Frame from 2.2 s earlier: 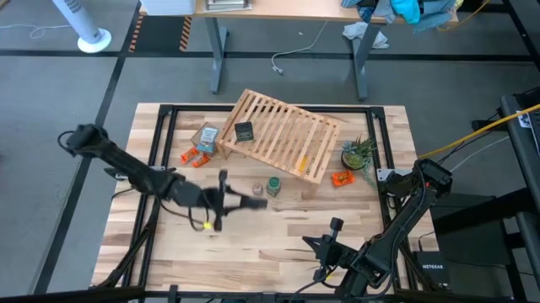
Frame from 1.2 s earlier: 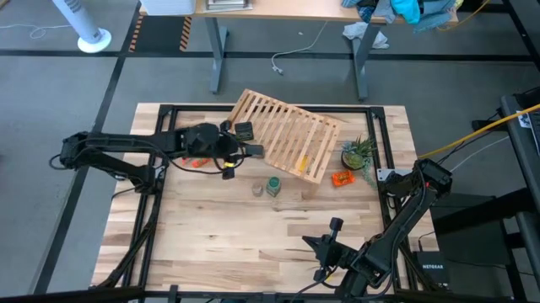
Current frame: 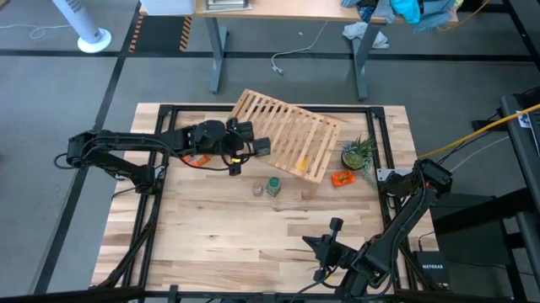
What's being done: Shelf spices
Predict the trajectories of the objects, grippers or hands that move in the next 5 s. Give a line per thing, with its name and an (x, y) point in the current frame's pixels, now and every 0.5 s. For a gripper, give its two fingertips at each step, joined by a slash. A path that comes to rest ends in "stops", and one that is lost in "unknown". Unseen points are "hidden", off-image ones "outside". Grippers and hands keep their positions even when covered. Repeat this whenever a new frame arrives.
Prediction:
robot's left gripper: (256, 140)/(257, 151) (259, 135)/(261, 147) (262, 129)/(264, 141) (238, 154)/(237, 163) (207, 213)/(206, 215) (217, 232)/(217, 232) (242, 232)/(242, 232) (244, 198)/(244, 198) (224, 196)/(224, 196) stops
robot's right gripper: (303, 237)/(303, 237) (303, 237)/(303, 237) (303, 237)/(303, 237) (304, 243)/(304, 243) (293, 235)/(293, 235) (288, 227)/(288, 227) (319, 236)/(319, 236) (322, 224)/(322, 224) (317, 223)/(318, 223) (295, 212)/(295, 212) (284, 213)/(284, 211)

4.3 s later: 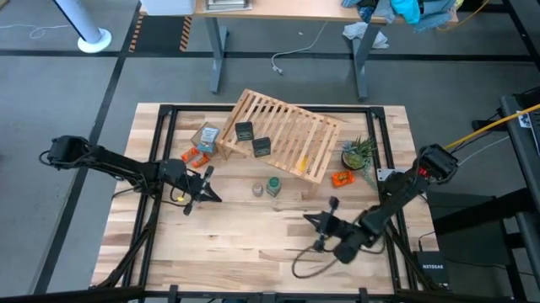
robot's left gripper: (222, 201)/(222, 201) (222, 200)/(222, 200) (223, 199)/(222, 200) (224, 196)/(223, 200) (224, 195)/(222, 201) (220, 205)/(217, 211) (219, 201)/(217, 207) (219, 201)/(216, 207) (219, 201)/(216, 207) (222, 196)/(220, 202) (225, 189)/(224, 195)
robot's right gripper: (304, 216)/(304, 216) (287, 209)/(287, 209) (282, 217)/(283, 211) (280, 213)/(283, 203) (271, 213)/(275, 203) (266, 215)/(272, 205) (275, 207)/(282, 199) (275, 203)/(283, 196) (273, 195)/(282, 189) (272, 193)/(281, 186) (266, 197)/(273, 190)

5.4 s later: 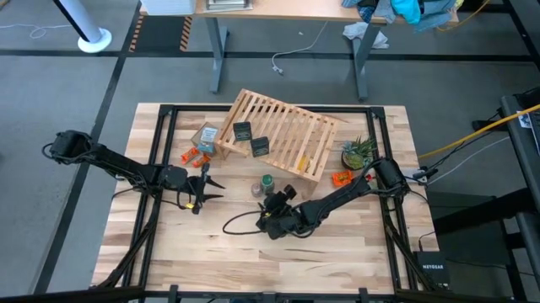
robot's right gripper: (258, 203)/(265, 195) (263, 206)/(270, 198) (261, 207)/(268, 199) (266, 201)/(272, 193) (272, 195)/(280, 189) (265, 196)/(281, 183) (262, 188)/(278, 176) (262, 184)/(277, 174) (265, 183)/(274, 177) (264, 191)/(272, 184) (263, 196)/(272, 188)

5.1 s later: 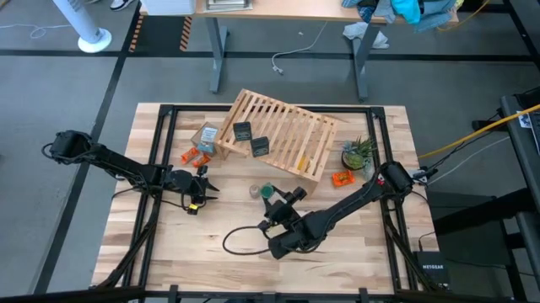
green-lidded spice jar: (267, 194) (281, 179) (294, 165) (299, 153) (288, 138) (280, 129) (282, 131) stops
robot's right gripper: (263, 195)/(272, 187) (277, 180)/(287, 172) (291, 166)/(301, 157) (297, 153)/(308, 144) (286, 142)/(295, 131) (277, 130)/(284, 119) (282, 131)/(289, 121) (285, 135)/(291, 125) (284, 136)/(289, 125) (282, 140)/(290, 124) (285, 137)/(292, 118)

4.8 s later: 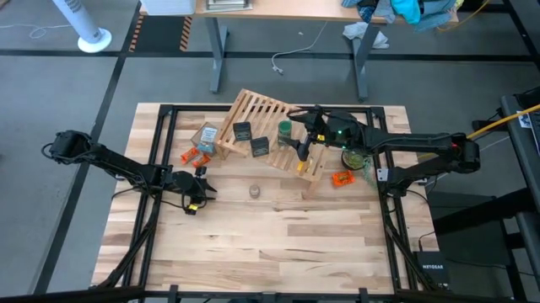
robot's left gripper: (217, 192)/(216, 198) (217, 192)/(216, 198) (217, 192)/(216, 198) (217, 192)/(216, 198) (217, 192)/(216, 198) (225, 188)/(224, 195) (225, 189)/(224, 195) (225, 189)/(224, 195) (225, 191)/(224, 198) (242, 194)/(241, 201) (252, 185)/(252, 192)
robot's right gripper: (281, 138)/(289, 119) (293, 144)/(300, 122) (295, 185)/(303, 161) (279, 228)/(287, 205) (273, 235)/(281, 213) (271, 234)/(278, 213) (265, 235)/(269, 214) (265, 246)/(266, 224) (264, 230)/(270, 209) stops

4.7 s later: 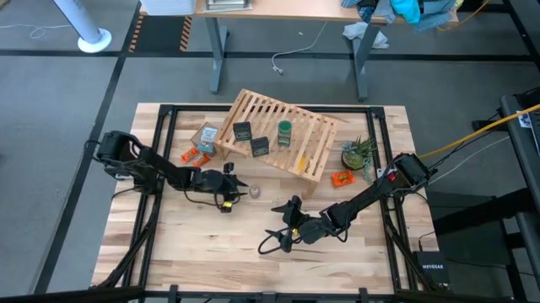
small clear spice shaker: (255, 191) (256, 191) (257, 192) (259, 192) (262, 193) (262, 192) (261, 192) (260, 195) (265, 205) (275, 207) (280, 202)
robot's left gripper: (248, 187)/(247, 194) (251, 190)/(250, 196) (250, 192)/(249, 200) (257, 189)/(256, 201) (260, 183)/(260, 195) (268, 185)/(268, 197) (267, 187)/(267, 199) (267, 192)/(267, 201) (270, 200)/(268, 210) (282, 205)/(278, 216) (285, 205)/(280, 215)
robot's right gripper: (265, 230)/(271, 210) (266, 230)/(272, 210) (266, 234)/(271, 214) (266, 236)/(271, 215) (266, 236)/(271, 215) (266, 236)/(271, 215) (267, 238)/(271, 217) (267, 240)/(271, 219) (270, 238)/(274, 218) (286, 223)/(292, 207) (284, 217)/(290, 201)

